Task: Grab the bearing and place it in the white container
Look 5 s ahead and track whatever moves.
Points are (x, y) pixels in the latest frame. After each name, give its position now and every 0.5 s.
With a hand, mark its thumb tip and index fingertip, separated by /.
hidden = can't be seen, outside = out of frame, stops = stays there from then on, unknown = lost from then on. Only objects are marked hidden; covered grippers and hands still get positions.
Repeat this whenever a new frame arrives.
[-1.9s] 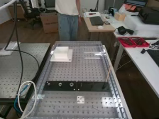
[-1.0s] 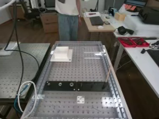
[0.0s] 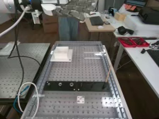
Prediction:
five-fingered robot hand: (80, 10)/(93, 5) (76, 28)/(89, 22) (67, 51)/(79, 49) (65, 71)/(73, 71) (68, 80)/(73, 80) (69, 83)/(75, 83) (70, 84)/(75, 83) (70, 85)/(75, 84) (70, 85)/(74, 85) stops
human hand, in black glove on the left: outside outside (68, 4)/(72, 3) (68, 11)/(73, 10) (69, 14)/(74, 14) (70, 17)/(75, 17) (70, 17)/(74, 17) (70, 18)/(74, 18) stops
human hand, bare on the right: (79, 24)/(80, 26) outside (79, 24)/(80, 26) (78, 24)/(79, 26) (77, 24)/(77, 26) (76, 24)/(77, 26) (76, 24)/(77, 26) (77, 24)/(77, 26) (78, 23)/(78, 25) stops

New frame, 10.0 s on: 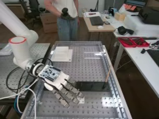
five-fingered robot hand: (70, 85)/(74, 85) (70, 85)/(74, 85) (70, 85)/(74, 85) (70, 85)/(74, 85) (70, 85)/(74, 84) (70, 85)/(74, 84) (70, 85)/(74, 84) (70, 85)/(74, 84) (71, 76)/(76, 76) (69, 65)/(73, 64) (66, 53)/(70, 53)
human hand, in black glove on the left: (70, 18)/(74, 19) (71, 19)/(74, 19) (71, 18)/(74, 19) (71, 18)/(74, 19) (70, 18)/(74, 19) (70, 18)/(74, 19) (70, 18)/(74, 18) (71, 18)/(75, 18) (71, 12)/(75, 12) (69, 8)/(73, 8) (65, 5)/(69, 5)
human hand, bare on the right: (78, 24)/(79, 26) (78, 24)/(79, 26) (78, 24)/(79, 26) (78, 24)/(79, 26) (78, 24)/(79, 26) (78, 24)/(79, 26) (78, 24)/(79, 26) (78, 24)/(79, 26) (78, 23)/(79, 25) (76, 23)/(77, 25) (73, 23)/(74, 25)

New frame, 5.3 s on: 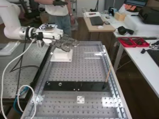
five-fingered robot hand: (64, 46)/(68, 46) (59, 43)/(63, 43) (59, 48)/(63, 47) (60, 50)/(64, 49) (60, 48)/(67, 45) (67, 34)/(78, 29) (70, 27)/(82, 22) (73, 21)/(85, 18) (72, 21)/(84, 17) (72, 20)/(84, 16) (70, 20)/(82, 16)
human hand, in black glove on the left: (64, 3)/(68, 3) (62, 6)/(66, 6) (63, 10)/(67, 10) (63, 10)/(67, 10) (64, 3)/(68, 2) outside outside outside outside outside outside
human hand, bare on the right: (71, 23)/(73, 24) (68, 22)/(69, 24) (68, 22)/(69, 24) (68, 22)/(69, 24) (74, 21)/(77, 23) (87, 21)/(92, 21) (91, 21)/(96, 20) (91, 21)/(96, 20) (87, 18)/(92, 17) outside (77, 25)/(77, 27)

